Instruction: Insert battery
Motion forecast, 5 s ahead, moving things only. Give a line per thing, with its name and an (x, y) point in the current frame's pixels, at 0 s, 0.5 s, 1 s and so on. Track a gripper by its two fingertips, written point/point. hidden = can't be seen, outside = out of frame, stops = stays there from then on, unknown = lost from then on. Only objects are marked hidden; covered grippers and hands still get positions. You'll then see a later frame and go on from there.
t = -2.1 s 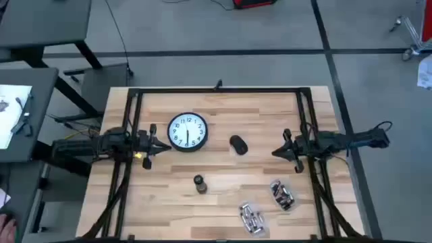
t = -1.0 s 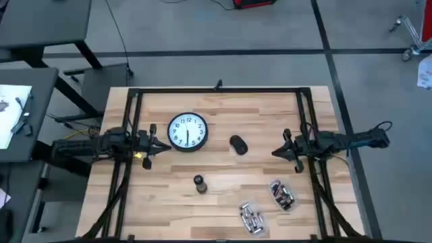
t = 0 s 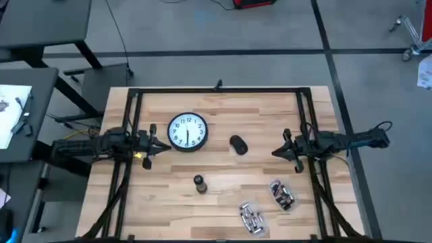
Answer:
right gripper: (271, 153)/(272, 155) (271, 153)/(272, 155) (271, 153)/(272, 155) (273, 147)/(274, 149) (278, 132)/(278, 134) (283, 118)/(283, 120) (279, 108)/(278, 119) (256, 136)/(255, 153) (232, 156)/(230, 172) (211, 171)/(211, 186) (203, 175)/(205, 190)

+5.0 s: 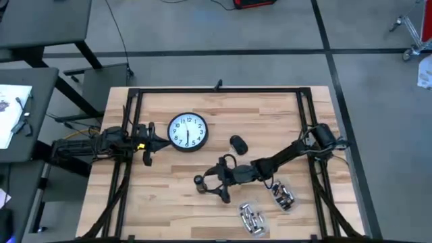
black flashlight body: (200, 185) (200, 185) (200, 185) (200, 185) (200, 184) (201, 176) (207, 158) (213, 145) stops
black flashlight cap: (198, 180) (198, 180) (198, 180) (198, 180) (198, 179) (198, 169) (204, 146) (212, 127) stops
left gripper: (172, 142)/(172, 144) (172, 142)/(172, 144) (172, 142)/(172, 144) (172, 142)/(172, 144) (172, 142)/(172, 144) (170, 139)/(170, 141) (173, 126)/(173, 130) (195, 118)/(193, 125) (217, 124)/(214, 134) (219, 125)/(216, 136) (216, 122)/(214, 133)
right gripper: (203, 175)/(205, 190) (218, 159)/(217, 175) (214, 173)/(213, 189) (209, 176)/(208, 192) (198, 177)/(198, 192) (196, 172)/(197, 182) (202, 154)/(202, 163) (206, 139)/(206, 149) stops

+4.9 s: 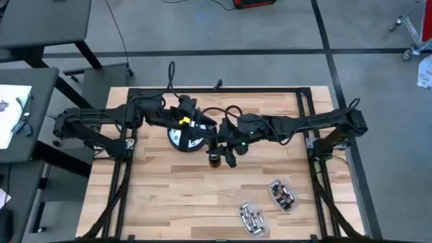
black flashlight body: (214, 148) (215, 139) (216, 130) (216, 126) (216, 129) (215, 134) (214, 139) (214, 142) (218, 135) (222, 133) (220, 132)
black flashlight cap: (212, 130) (211, 124) (209, 118) (209, 116) (209, 122) (207, 127) (206, 133) (205, 136) (204, 131) (201, 133) hidden
left gripper: (217, 124)/(214, 134) (216, 118)/(212, 128) (215, 112)/(211, 122) (214, 108)/(211, 119) (213, 110)/(211, 121) (212, 117)/(208, 129) (210, 125)/(206, 137) (209, 131)/(203, 141) (206, 127)/(202, 134) (198, 135)/(194, 142) (176, 160)/(170, 164)
right gripper: (206, 142)/(206, 153) (210, 135)/(208, 145) (213, 127)/(210, 136) (216, 124)/(212, 133) (217, 127)/(213, 137) (217, 133)/(213, 143) (217, 139)/(214, 149) (218, 141)/(215, 151) (224, 133)/(220, 142) stops

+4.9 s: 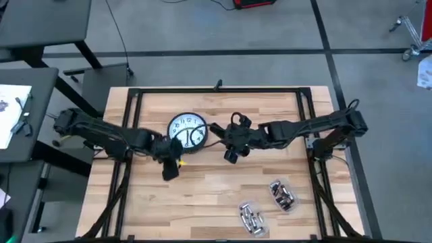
black flashlight body: (221, 132) (219, 132) (219, 135) (219, 136) (217, 139) (216, 155) (209, 158) (207, 162) (210, 164) stops
left gripper: (178, 158)/(171, 162) (169, 170)/(163, 174) (169, 173)/(162, 178) (173, 171)/(160, 179) (172, 162)/(160, 169) (166, 150)/(165, 162) stops
right gripper: (225, 131)/(220, 140) (223, 132)/(218, 141) (222, 134)/(216, 144) (222, 135)/(216, 144) (219, 139)/(213, 148) (211, 151)/(209, 159) (205, 153)/(201, 161) (201, 156)/(197, 165) (202, 156)/(200, 166) (209, 151)/(207, 164) (219, 149)/(217, 163)

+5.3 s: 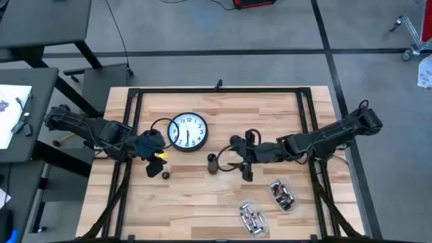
battery: (281, 197) hidden hidden hidden hidden hidden (254, 166) (248, 157) (248, 155) stops
left gripper: (167, 150)/(167, 163) (169, 148)/(169, 161) (171, 148)/(173, 159) (171, 148)/(173, 160) (171, 148)/(173, 160) (171, 147)/(172, 159) (187, 146)/(188, 159) (236, 146)/(232, 159) (248, 148)/(245, 159) (249, 150)/(246, 157) (248, 151)/(246, 155)
right gripper: (229, 149)/(227, 164) (268, 171)/(271, 184) (273, 188)/(279, 196) (277, 194)/(283, 200) (279, 196)/(282, 198) (273, 187)/(277, 190) (256, 165)/(257, 169) (248, 155)/(249, 160) (248, 154)/(248, 159) (247, 153)/(248, 159) (246, 150)/(245, 157)

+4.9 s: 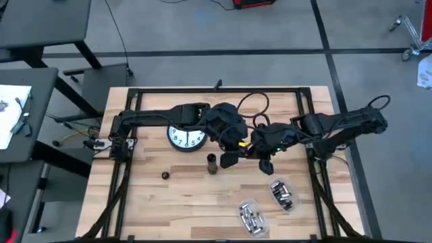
battery: (246, 153) (246, 152) (241, 127) (237, 100) (235, 95) (233, 97) (230, 100) (223, 109) (221, 131) (214, 146) (211, 152)
left gripper: (248, 151)/(246, 155) (248, 150)/(246, 154) (242, 125)/(240, 129) (236, 98)/(237, 104) (233, 92)/(235, 100) (231, 95)/(233, 102) (229, 96)/(232, 105) (211, 106)/(215, 116) (170, 121)/(170, 129) (162, 126)/(162, 135) (167, 134)/(167, 141)
right gripper: (246, 151)/(246, 157) (248, 147)/(246, 158) (259, 119)/(256, 132) (250, 93)/(249, 110) (237, 88)/(237, 105) (232, 89)/(233, 102) (230, 94)/(230, 102) (224, 104)/(222, 110) (218, 128)/(218, 134) (213, 142)/(212, 148) (211, 147)/(210, 153)

